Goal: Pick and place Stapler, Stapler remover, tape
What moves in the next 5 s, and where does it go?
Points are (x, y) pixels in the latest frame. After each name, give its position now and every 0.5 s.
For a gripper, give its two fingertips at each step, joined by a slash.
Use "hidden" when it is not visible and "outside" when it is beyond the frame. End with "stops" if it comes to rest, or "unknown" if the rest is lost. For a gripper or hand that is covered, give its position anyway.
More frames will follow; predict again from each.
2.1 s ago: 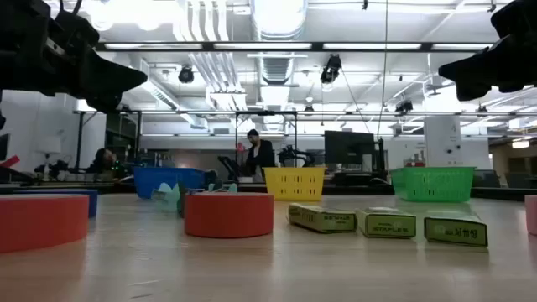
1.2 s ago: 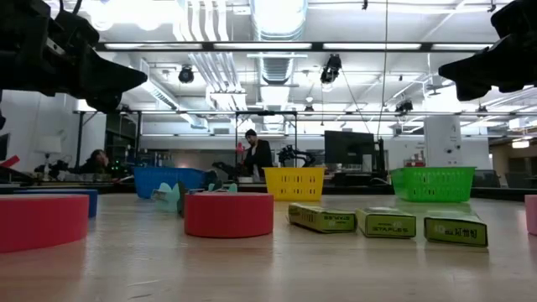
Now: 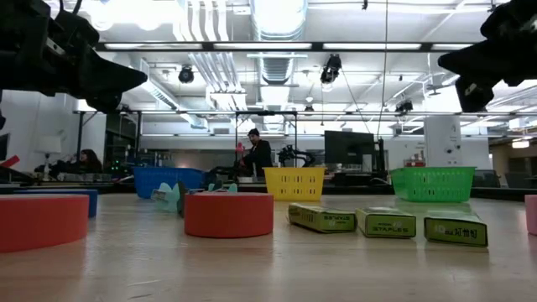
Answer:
pinkish red tape roll: (534, 215) (534, 215) (534, 215) (534, 215) (534, 215) (531, 214) (526, 213) (462, 154) (439, 142) (430, 146) (425, 155)
robot's right gripper: (440, 64)/(440, 64) (471, 40)/(470, 42) (490, 38)/(463, 83) outside/(506, 153) outside outside outside/(535, 207) (472, 158)/(443, 152) (396, 102)/(406, 106) (408, 136)/(428, 134) (409, 154)/(428, 151)

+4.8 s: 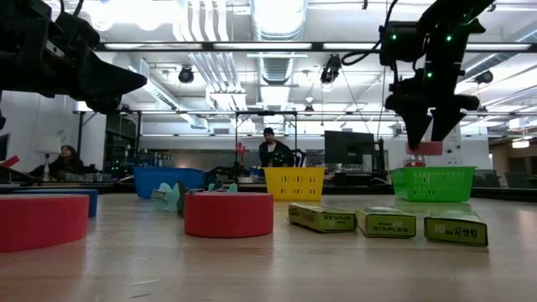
pinkish red tape roll: (425, 148) (425, 166) (425, 180) hidden hidden hidden hidden hidden hidden hidden hidden
green staple box: (455, 228) (455, 228) (455, 228) (455, 228) (455, 228) (455, 228) (455, 228) (455, 228) (455, 228) (453, 226) (414, 212)
green staple box: (386, 222) (386, 222) (386, 222) (386, 222) (386, 222) (386, 222) (386, 222) (386, 222) (386, 222) (386, 222) (366, 221)
robot's right gripper: (413, 150)/(433, 147) (407, 163)/(428, 161) (412, 185)/(433, 177) (408, 175)/(430, 168) (387, 150)/(404, 152) (412, 111)/(421, 134) (432, 106)/(428, 144) (444, 172)/(434, 185) (470, 229)/(451, 224) (460, 236)/(444, 225) (432, 223)/(419, 214)

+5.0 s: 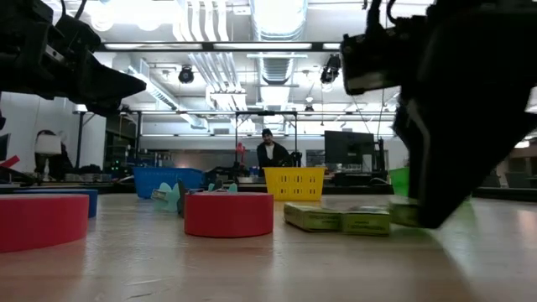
green staple box: (414, 212) (368, 164) (313, 138) (299, 138) (300, 157) (299, 176) (299, 181) hidden hidden hidden hidden
robot's right gripper: (432, 223)/(419, 214) (387, 184)/(382, 181) (313, 143)/(321, 144) (295, 141)/(308, 143) (290, 156)/(305, 160) (286, 175)/(301, 177) (288, 175)/(303, 177) (288, 175)/(306, 176) (288, 143)/(303, 147) (310, 107)/(310, 121) (344, 130)/(339, 144)

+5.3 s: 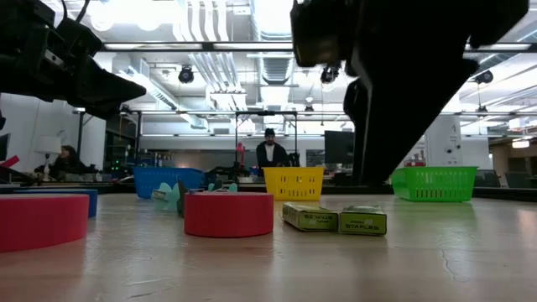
green staple box: (362, 221) (362, 221) (362, 221) (349, 199) (331, 172) (289, 133) (297, 144) (299, 152) (298, 159) (298, 165) (300, 177)
robot's right gripper: (372, 181)/(361, 182) (363, 207)/(355, 199) (362, 233)/(356, 221) (365, 232)/(358, 221) (328, 173)/(326, 174) (286, 135)/(292, 136) (293, 148)/(302, 147) (288, 147)/(300, 150) (289, 165)/(300, 167) (287, 165)/(299, 168) (293, 172)/(305, 174)

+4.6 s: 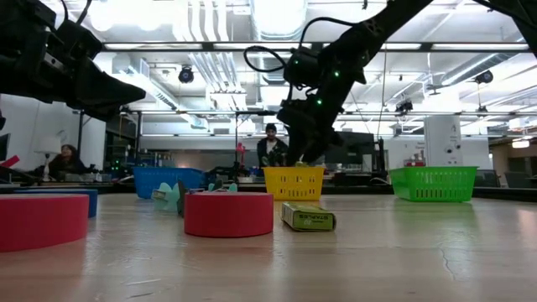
green staple box: (298, 166) (300, 180) hidden hidden hidden hidden hidden hidden hidden hidden hidden
green staple box: (308, 217) (308, 217) (308, 217) (308, 217) (308, 217) (308, 217) (308, 217) (307, 218) (307, 211) (307, 199) (297, 166)
robot's right gripper: (288, 166)/(300, 169) (295, 175)/(307, 176) (291, 174)/(306, 176) (278, 148)/(289, 154) (298, 134)/(287, 145) (304, 154)/(287, 163) (317, 185)/(299, 186) (309, 232)/(288, 217) (308, 235)/(290, 221) (309, 218)/(297, 210) (278, 125)/(278, 123)

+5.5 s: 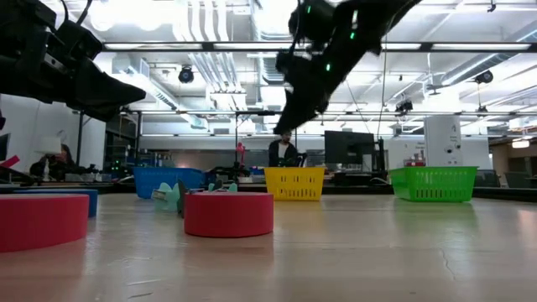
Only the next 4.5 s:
green staple box: (284, 129) (286, 166) hidden hidden hidden hidden hidden hidden hidden hidden
red tape roll: (229, 215) (229, 215) (229, 215) (229, 215) (229, 215) (229, 215) (229, 215) (236, 210) (254, 197) (272, 184)
robot's right gripper: (276, 133)/(281, 134) (279, 168)/(286, 169) (276, 166)/(285, 166) (255, 127)/(265, 133) (240, 95)/(247, 112) (238, 67)/(244, 96) (237, 100)/(248, 128) (213, 178)/(230, 190) (238, 203)/(248, 206) (269, 196)/(270, 196)

